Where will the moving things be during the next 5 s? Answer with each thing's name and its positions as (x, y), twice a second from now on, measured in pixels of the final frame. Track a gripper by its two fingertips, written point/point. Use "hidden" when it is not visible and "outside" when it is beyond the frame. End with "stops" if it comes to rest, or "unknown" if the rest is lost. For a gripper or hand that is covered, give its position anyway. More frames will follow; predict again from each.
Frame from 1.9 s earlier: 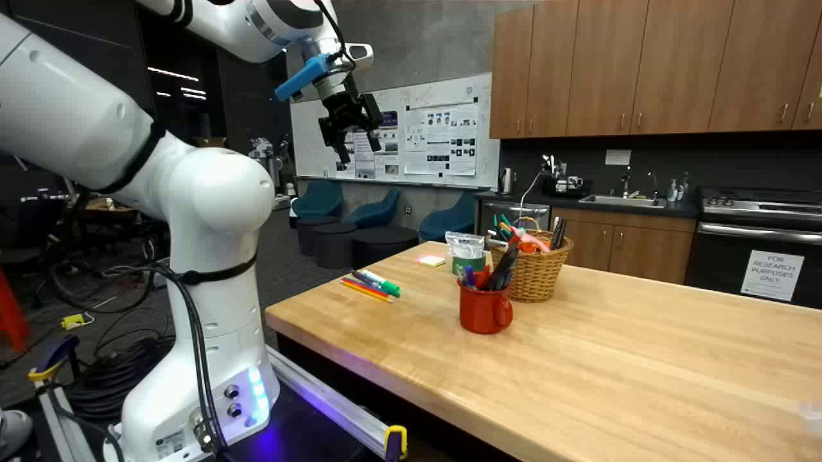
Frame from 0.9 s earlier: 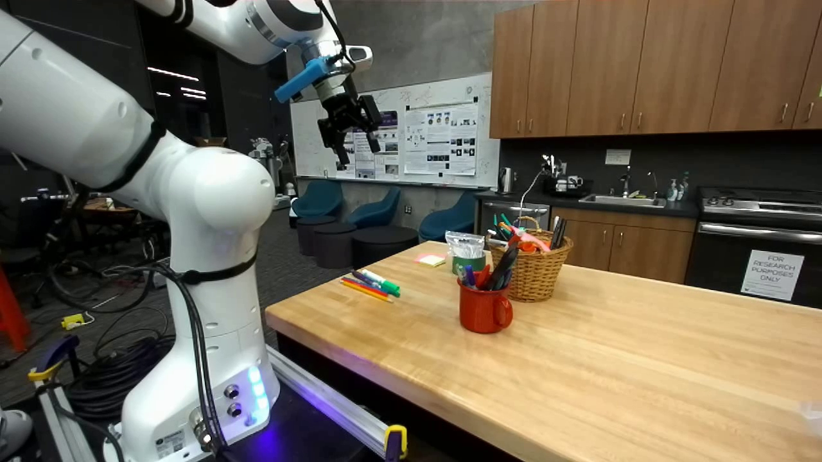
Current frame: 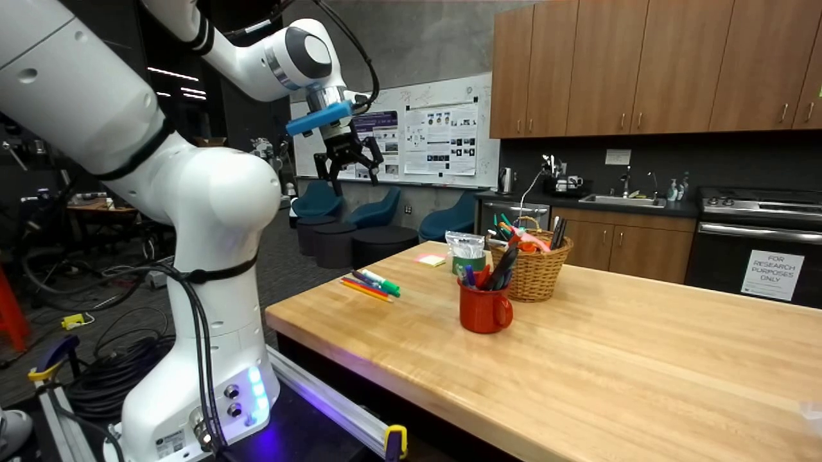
gripper: (376, 188)/(342, 197) (388, 205)/(352, 213) (398, 214)/(364, 223) (399, 224)/(365, 234) (401, 235)/(367, 243) (402, 236)/(368, 244) (401, 237)/(367, 245) (398, 248)/(364, 254) (398, 260)/(365, 266) (403, 270)/(371, 277) (409, 274)/(378, 281)

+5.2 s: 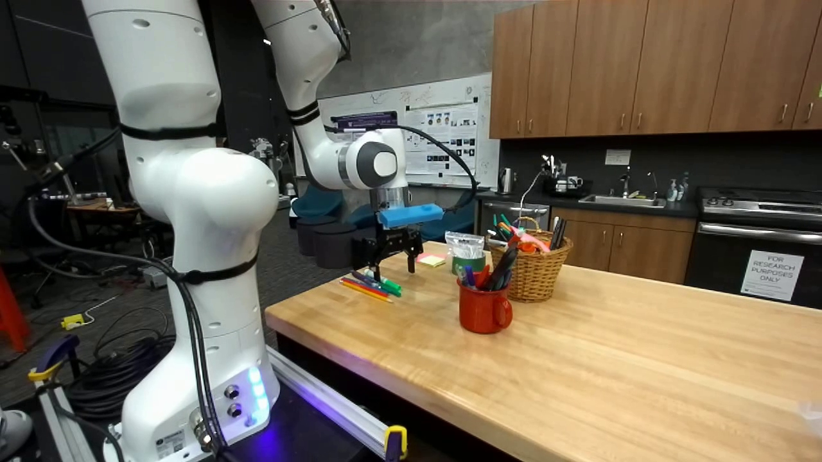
white marker with green cap: (381, 280) (383, 280) (384, 278) (386, 277) (389, 276) (396, 274) (403, 268) (413, 254) (425, 234) (434, 216) (443, 204)
gripper: (410, 274)/(379, 282) (411, 276)/(381, 284) (412, 277)/(382, 285) (415, 276)/(384, 284) (416, 276)/(388, 284) (409, 278)/(391, 283) (412, 274)/(407, 276) (418, 261)/(412, 263) (431, 242)/(425, 243) (440, 223)/(434, 225) (449, 206)/(443, 208)

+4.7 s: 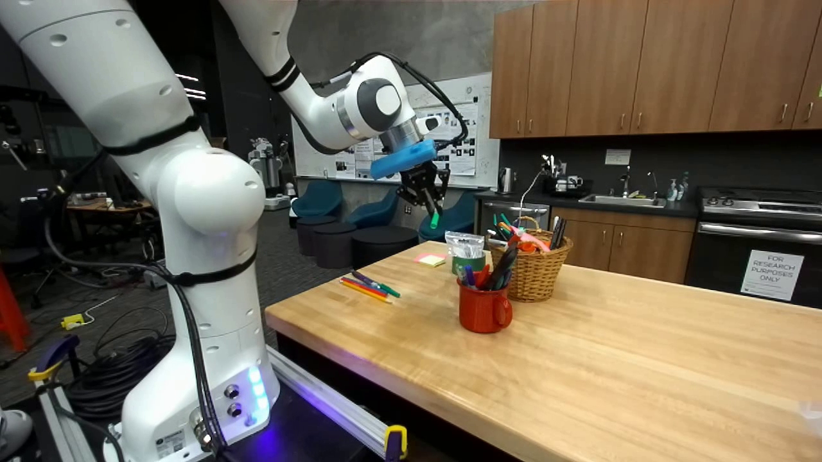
white marker with green cap: (437, 212) (445, 201) (456, 193) (472, 188) (491, 189) (506, 198) (518, 209) (529, 219) stops
gripper: (441, 217)/(435, 219) (452, 203)/(447, 204) (459, 197)/(454, 199) (476, 193)/(470, 196) (497, 190)/(491, 193) (511, 202)/(505, 205) (524, 216)/(518, 219) (533, 222)/(527, 225) (538, 223)/(532, 226) (537, 217)/(530, 220) (537, 215)/(531, 218)

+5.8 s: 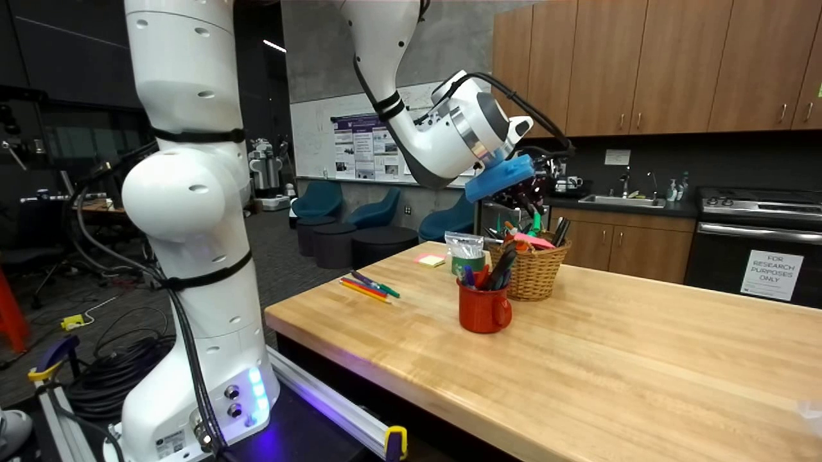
white marker with green cap: (537, 218) (539, 219) (539, 221) (536, 225) (530, 231) (525, 236) stops
gripper: (542, 214)/(536, 216) (545, 218)/(539, 220) (546, 218)/(539, 220) (541, 218)/(535, 219) (543, 224)/(531, 225) (545, 218)/(515, 221) (530, 199)/(495, 206) (503, 189)/(470, 198) (469, 194)/(439, 202) (462, 207)/(431, 214) (476, 215)/(444, 222)

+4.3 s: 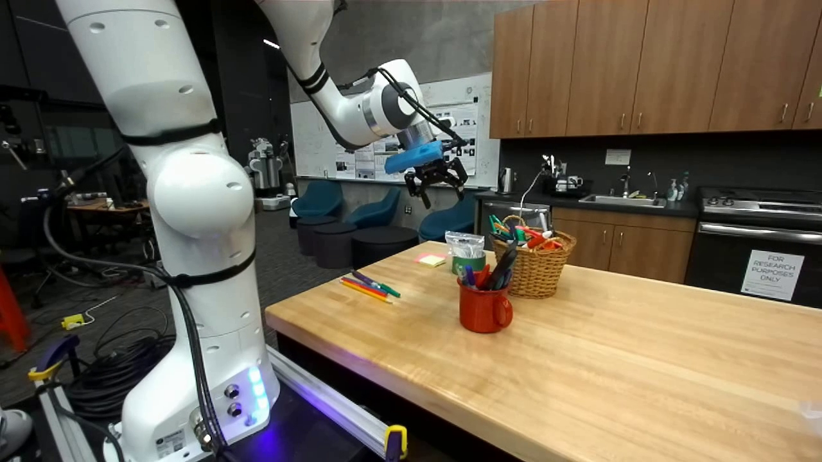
gripper: (462, 201)/(431, 208) (469, 212)/(437, 218) (487, 215)/(454, 222) (499, 214)/(466, 219) (509, 221)/(475, 225) (517, 229)/(483, 230) (523, 234)/(490, 236) (530, 241)/(497, 243) (534, 248)/(501, 251) (536, 255)/(506, 257) (529, 260)/(518, 261)

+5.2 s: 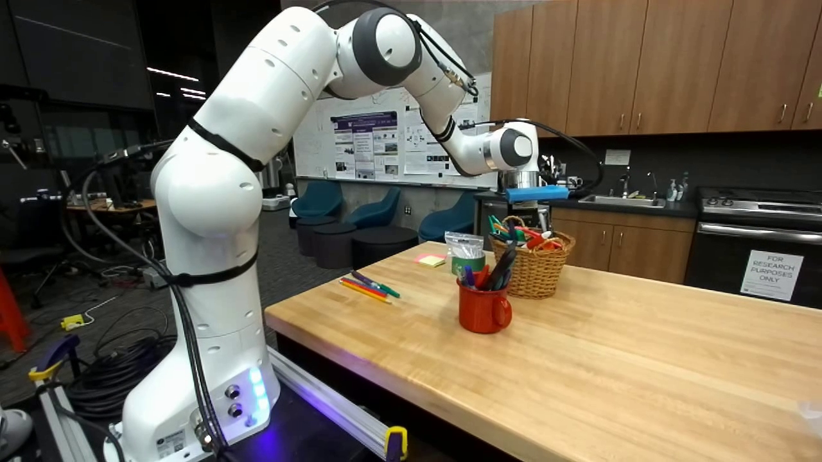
white marker with green cap: (524, 239) (524, 240) (527, 244) (526, 239) (521, 226) (509, 208) (496, 193) (492, 185) (497, 191) (503, 197) (507, 201)
gripper: (526, 261)/(521, 261) (532, 262)/(513, 263) (526, 264)/(519, 265) (525, 251)/(519, 251) (521, 224)/(516, 225) (511, 201)/(505, 203) (497, 189)/(491, 191) (493, 170)/(487, 172) (502, 173)/(495, 175) (506, 176)/(499, 178) (513, 183)/(507, 185)

